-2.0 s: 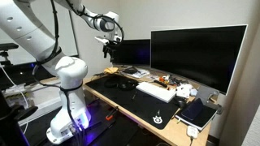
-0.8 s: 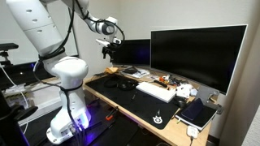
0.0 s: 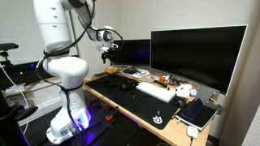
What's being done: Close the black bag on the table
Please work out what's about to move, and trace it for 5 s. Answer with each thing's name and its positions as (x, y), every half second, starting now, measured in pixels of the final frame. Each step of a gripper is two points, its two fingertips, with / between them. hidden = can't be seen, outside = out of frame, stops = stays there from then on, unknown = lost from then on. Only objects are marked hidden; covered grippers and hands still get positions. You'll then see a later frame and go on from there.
gripper: (111, 65)/(105, 63) (111, 67)/(105, 65) (110, 70)/(103, 68) (108, 74)/(102, 72) (107, 78)/(102, 76) (107, 79)/(102, 78) (107, 81)/(103, 80) (107, 82)/(105, 81) (106, 82)/(105, 82) stops

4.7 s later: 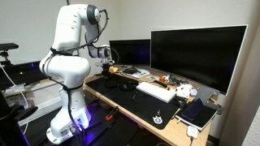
black zippered case: (121, 83) (121, 82) (121, 82) (121, 81) (122, 80) (124, 80) (125, 80) (126, 80) (126, 81) (126, 82) (127, 83)
gripper: (106, 80)/(106, 80) (105, 79)/(105, 79) (105, 76)/(105, 76) (107, 74)/(107, 74) (111, 70)/(111, 70) (117, 69)/(116, 69) (121, 70)/(121, 69) (123, 71)/(123, 71) (126, 73)/(126, 73) (128, 76)/(126, 74) (132, 79)/(126, 73)

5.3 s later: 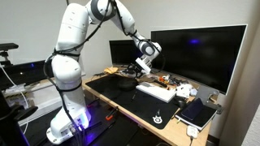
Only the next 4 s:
gripper: (133, 80)/(126, 74) (129, 78)/(124, 74) (120, 73)/(120, 73) (115, 71)/(115, 71) (112, 72)/(110, 70) (111, 72)/(109, 70) (112, 72)/(108, 70) stops

